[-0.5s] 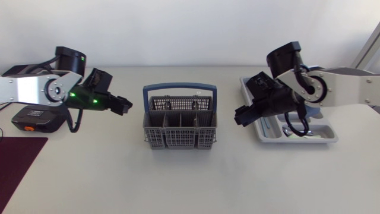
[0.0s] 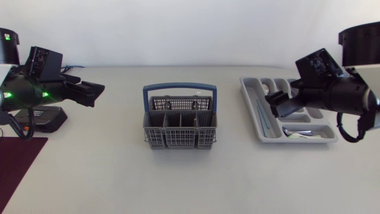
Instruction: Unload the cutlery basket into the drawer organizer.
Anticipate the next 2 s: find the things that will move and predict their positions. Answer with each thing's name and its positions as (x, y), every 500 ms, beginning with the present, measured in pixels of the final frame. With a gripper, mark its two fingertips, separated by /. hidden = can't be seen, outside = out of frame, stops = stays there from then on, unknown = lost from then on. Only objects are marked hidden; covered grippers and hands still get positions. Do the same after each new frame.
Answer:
robot's left gripper: (81, 80)/(106, 89) (61, 79)/(94, 92) (59, 97)/(92, 111) (54, 113)/(89, 125) (51, 130)/(85, 134)
robot's right gripper: (263, 100)/(291, 86) (291, 101)/(326, 88) (299, 116)/(337, 105) (301, 125)/(338, 121) (298, 133)/(332, 133)

